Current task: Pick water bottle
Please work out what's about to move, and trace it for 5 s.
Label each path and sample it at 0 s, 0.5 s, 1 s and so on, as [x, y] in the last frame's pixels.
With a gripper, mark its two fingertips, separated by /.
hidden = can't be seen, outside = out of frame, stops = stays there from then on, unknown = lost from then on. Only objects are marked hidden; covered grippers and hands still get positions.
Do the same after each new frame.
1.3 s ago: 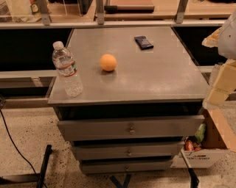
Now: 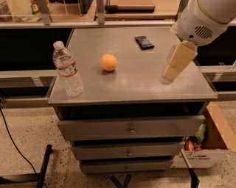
robot gripper: [165, 82]/[172, 29] [136, 78]/[141, 31] [109, 80]/[110, 34] [91, 83]/[87, 36] [88, 84]/[85, 38] [85, 80]/[83, 38] [81, 76]/[81, 38] [73, 82]/[71, 46] [67, 89]/[65, 57] [60, 89]/[58, 65] [57, 84]/[55, 66]

